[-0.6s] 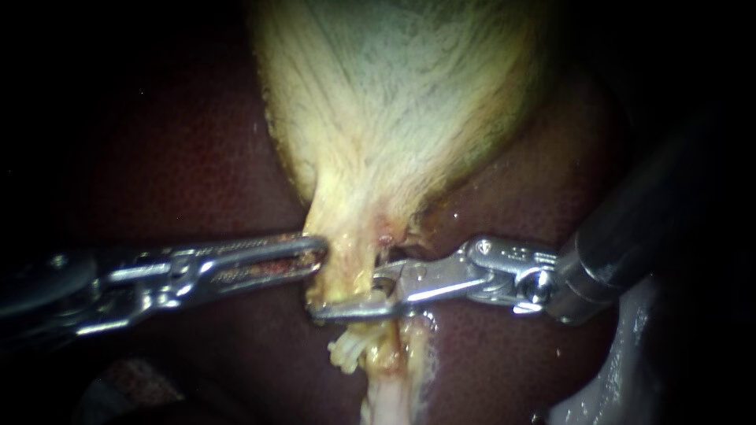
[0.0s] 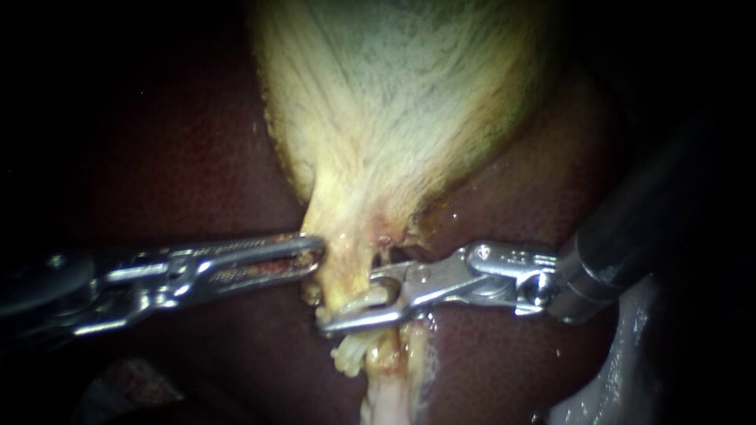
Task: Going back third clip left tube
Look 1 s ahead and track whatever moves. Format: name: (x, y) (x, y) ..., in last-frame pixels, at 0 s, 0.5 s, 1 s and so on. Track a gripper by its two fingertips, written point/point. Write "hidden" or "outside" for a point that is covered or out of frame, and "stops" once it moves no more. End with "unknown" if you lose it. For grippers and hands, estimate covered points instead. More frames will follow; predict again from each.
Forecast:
right gripper (clip applier): (321, 331)/(307, 290) (380, 329)/(374, 263) (426, 304)/(417, 233)

